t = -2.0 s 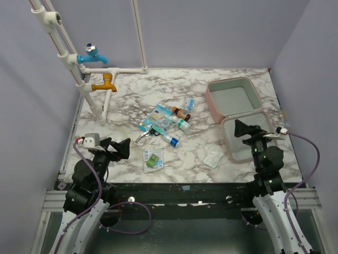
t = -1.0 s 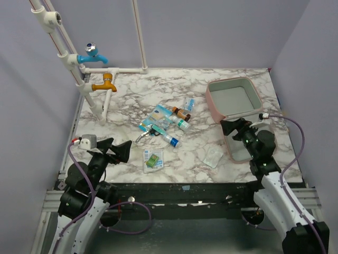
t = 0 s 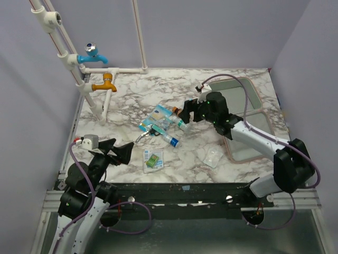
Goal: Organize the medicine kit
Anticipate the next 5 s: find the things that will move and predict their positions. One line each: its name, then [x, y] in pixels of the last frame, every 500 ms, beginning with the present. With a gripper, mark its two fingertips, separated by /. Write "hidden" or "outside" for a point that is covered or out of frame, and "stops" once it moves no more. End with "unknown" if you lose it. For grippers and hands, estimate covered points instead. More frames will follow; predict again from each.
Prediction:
pink medicine case: [241, 119] [241, 119] [241, 119] [241, 119] [241, 119] [241, 119] [241, 119] [241, 119] [240, 120] [237, 125] [232, 132]
robot's right gripper: [180, 115]/[193, 110] [177, 123]/[188, 115] [177, 133]/[186, 125] [177, 134]/[185, 128] [178, 129]/[182, 126] [179, 122]/[184, 119] [193, 107]/[199, 105] [218, 93]/[224, 92] [221, 105]/[227, 104] [215, 118]/[220, 116] [208, 126]/[216, 123]

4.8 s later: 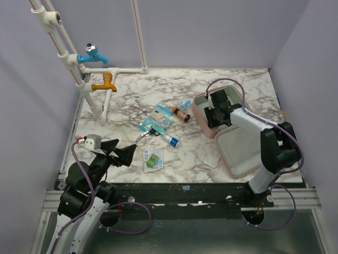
robot's right gripper: [210, 126]/[215, 124] [206, 115]/[218, 111] [193, 129]/[205, 124] [200, 158]/[213, 157] [203, 159]/[216, 160] [206, 158]/[208, 158] [192, 159]/[192, 159] [181, 146]/[181, 146] [198, 114]/[198, 114] [214, 102]/[214, 102] [215, 115]/[215, 115]

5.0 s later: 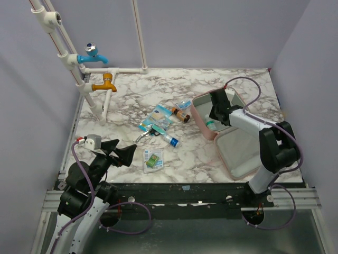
amber bottle with orange cap: [181, 115] [181, 115] [181, 115] [181, 115] [181, 115] [181, 115] hidden hidden [185, 95] hidden hidden
robot's right gripper: [215, 115]/[215, 115] [216, 119]/[222, 121] [210, 102]/[221, 102] [182, 103]/[194, 98] [173, 118]/[184, 111] [175, 119]/[186, 112] [176, 123]/[185, 117] [179, 124]/[185, 120] [178, 109]/[184, 107] [192, 103]/[200, 101] [208, 103]/[215, 105]

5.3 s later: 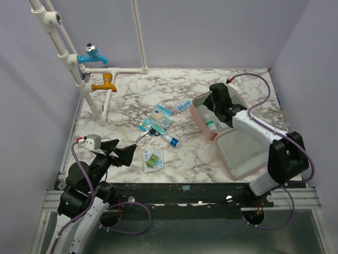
white roll with blue label: [171, 140] [171, 140] [171, 140] [171, 140] [171, 140] [171, 140] [171, 140] [171, 140] [171, 140] [180, 126] [193, 106]
robot's left gripper: [119, 140]/[135, 144] [119, 140]/[135, 144] [119, 140]/[135, 144] [119, 140]/[135, 144] [119, 140]/[135, 144] [119, 140]/[135, 144] [118, 141]/[135, 144] [128, 145]/[143, 146] [137, 161]/[150, 158] [142, 163]/[156, 160] [146, 156]/[159, 157]
robot's right gripper: [208, 101]/[213, 104] [203, 106]/[208, 111] [199, 103]/[203, 110] [200, 97]/[206, 105] [193, 90]/[203, 93] [169, 117]/[178, 112] [167, 136]/[176, 128] [169, 142]/[178, 135] [173, 143]/[174, 142] [180, 138]/[180, 138] [192, 113]/[192, 112]

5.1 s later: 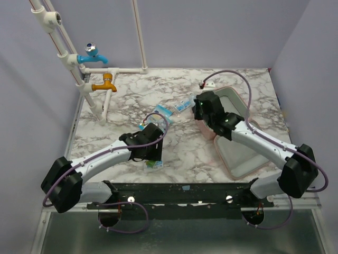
white roll with blue label: [194, 103] hidden hidden [220, 104] [219, 103] [219, 103] hidden hidden hidden [219, 103] [219, 103]
small green box: [153, 160] [153, 160] [152, 160] [152, 159] hidden hidden hidden hidden [219, 124] stops
robot's left gripper: [147, 156]/[159, 158] [148, 160]/[157, 162] [149, 160]/[156, 162] [152, 157]/[157, 159] [164, 141]/[170, 142] [186, 118]/[192, 120] [208, 112]/[213, 114] [216, 114]/[221, 116] [213, 116]/[224, 118] [208, 107]/[221, 111] [180, 110]/[196, 113]
robot's right gripper: [196, 109]/[196, 109] [212, 101]/[212, 101] [219, 100]/[221, 100] [218, 98]/[227, 101] [218, 103]/[227, 106] [219, 110]/[229, 112] [220, 121]/[229, 122] [219, 126]/[227, 126] [219, 128]/[226, 128] [213, 137]/[220, 136] [207, 144]/[213, 144]

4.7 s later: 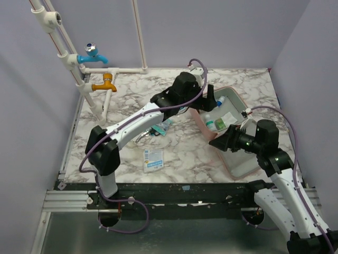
flat white and blue sachet: [153, 160] [153, 160] [153, 160] [153, 160] [153, 160] [153, 160] [166, 146] [186, 126] [208, 114] [222, 108] [222, 114]
robot's left gripper: [201, 100]/[216, 104] [170, 117]/[187, 119] [145, 151]/[161, 149] [139, 166]/[153, 161] [141, 165]/[153, 158] [143, 163]/[155, 157] [145, 161]/[156, 155] [147, 140]/[161, 135] [152, 124]/[168, 121] [154, 117]/[171, 117] [155, 116]/[171, 116]
robot's right gripper: [210, 142]/[216, 142] [201, 147]/[208, 147] [180, 156]/[187, 156] [168, 160]/[176, 160] [158, 160]/[163, 161] [159, 161]/[159, 161] [169, 151]/[169, 151] [192, 129]/[192, 129] [220, 114]/[220, 114] [225, 113]/[225, 113] [221, 113]/[229, 119]

